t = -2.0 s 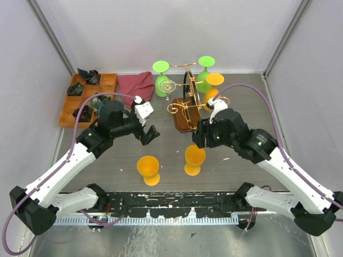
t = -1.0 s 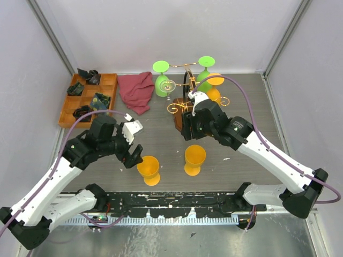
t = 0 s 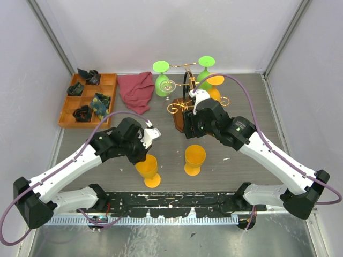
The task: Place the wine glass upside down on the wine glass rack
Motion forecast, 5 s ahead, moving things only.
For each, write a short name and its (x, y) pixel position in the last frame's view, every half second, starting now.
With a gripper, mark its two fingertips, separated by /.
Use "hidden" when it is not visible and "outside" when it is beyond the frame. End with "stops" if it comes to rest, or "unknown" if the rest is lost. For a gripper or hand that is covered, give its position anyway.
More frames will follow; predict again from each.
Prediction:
orange wine glass: (148, 170) (146, 156) (126, 117) (129, 82) (132, 76) (135, 70) (136, 69) (138, 69) (140, 69) stops
robot's left gripper: (145, 159)/(145, 159) (141, 147)/(141, 147) (115, 111)/(115, 111) (115, 77)/(115, 77) (126, 70)/(126, 70) (121, 73)/(121, 73) (121, 74)/(121, 74) (125, 75)/(125, 75) stops
robot's right gripper: (183, 130)/(195, 125) (182, 127)/(194, 122) (168, 109)/(186, 102) (161, 92)/(181, 85) (154, 71)/(169, 70) (152, 61)/(161, 66) (146, 56)/(153, 61) (143, 55)/(147, 60) (142, 55)/(144, 58) (140, 54)/(142, 57) (143, 51)/(143, 51)

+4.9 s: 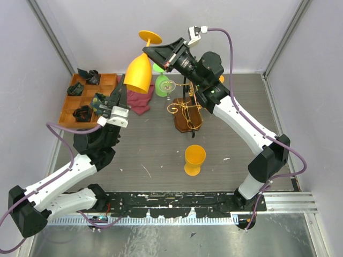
orange wine glass: (140, 67) (146, 68) (166, 83) (188, 106) (195, 119) (190, 119) (185, 119) (180, 120) (175, 121) (178, 123) (180, 125)
robot's left gripper: (127, 75)/(127, 75) (118, 78)/(138, 86) (106, 91)/(129, 98) (99, 78)/(122, 79) (106, 82)/(128, 83) (106, 83)/(127, 83) (105, 84)/(127, 84) (105, 84)/(127, 84) (103, 87)/(125, 87) stops
robot's right gripper: (143, 51)/(143, 51) (145, 52)/(146, 53) (168, 61)/(169, 61) (192, 103)/(193, 102) (192, 110)/(193, 109) (187, 110)/(188, 109) (182, 111)/(183, 110) (176, 111)/(177, 110) (169, 114)/(170, 113) (176, 114)/(177, 113) (177, 118)/(179, 116)

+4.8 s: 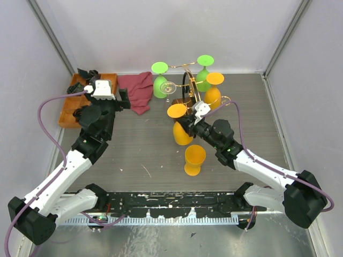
orange wine glass: (195, 160) (195, 160) (195, 160) (195, 160) (195, 160) (195, 159) (194, 157) (182, 145) (164, 114) (156, 84) (152, 73)
robot's left gripper: (104, 88)/(125, 88) (104, 88)/(126, 88) (110, 89)/(132, 92) (146, 87)/(163, 104) (155, 92)/(170, 110) (153, 87)/(170, 104) (152, 85)/(169, 100) (132, 75)/(154, 84) (90, 69)/(116, 66) (78, 77)/(101, 68) (82, 81)/(100, 68)
robot's right gripper: (177, 117)/(178, 116) (179, 120)/(183, 116) (189, 120)/(196, 115) (208, 113)/(222, 109) (200, 134)/(212, 130) (201, 152)/(213, 149) (203, 151)/(204, 150) (193, 142)/(193, 142) (179, 111)/(180, 111) (169, 75)/(169, 75) (168, 69)/(168, 68)

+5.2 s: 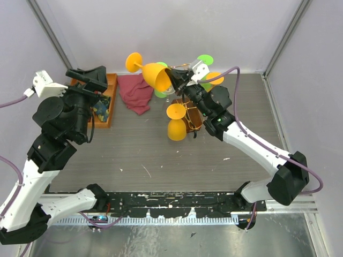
orange wine glass: (151, 73) (137, 79) (132, 83) (132, 85) (129, 90) (128, 87) (127, 85) (124, 76) (150, 75) (197, 103) (216, 128)
robot's left gripper: (90, 82)/(102, 66) (109, 86)/(111, 68) (125, 87)/(126, 72) (113, 85)/(112, 74) (115, 86)/(115, 77) (116, 83)/(115, 79) (116, 76)/(116, 76) (110, 57)/(110, 57) (139, 53)/(139, 53) (204, 94)/(204, 94) (221, 120)/(221, 120)
robot's right gripper: (166, 69)/(166, 68) (154, 72)/(155, 72) (149, 75)/(149, 75) (148, 78)/(148, 77) (145, 82)/(145, 82) (144, 82)/(144, 82) (144, 85)/(146, 83) (154, 88)/(167, 76) (204, 45)/(224, 40) (248, 56)/(268, 58) (252, 57)/(272, 59)

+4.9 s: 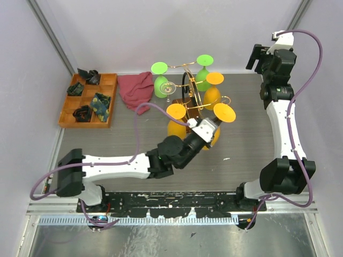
orange wine glass: (215, 127) (219, 128) (217, 123) (216, 122) (214, 116) (216, 114) (219, 113) (223, 112) (221, 117) (221, 113) (223, 112)
robot's left gripper: (220, 118)/(220, 118) (221, 118)/(221, 118) (221, 112)/(221, 112) (219, 110)/(219, 110) (215, 104)/(215, 104) (217, 104)/(217, 104) (221, 103)/(221, 103) (226, 103)/(226, 103) (225, 109)/(225, 109) (213, 110)/(224, 114) (208, 119)/(226, 128)
robot's right gripper: (252, 57)/(272, 59) (254, 57)/(274, 59) (253, 59)/(273, 60) (253, 62)/(273, 63) (253, 63)/(274, 63) (253, 63)/(274, 63) stops

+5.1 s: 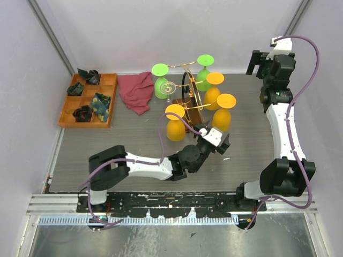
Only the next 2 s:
robot's left gripper: (210, 122)/(228, 133) (211, 118)/(229, 134) (171, 77)/(194, 85) (113, 74)/(135, 74) (112, 78)/(133, 77)
robot's right gripper: (253, 62)/(276, 64) (258, 55)/(280, 59) (271, 52)/(293, 62) (276, 49)/(299, 60) (276, 51)/(298, 61)

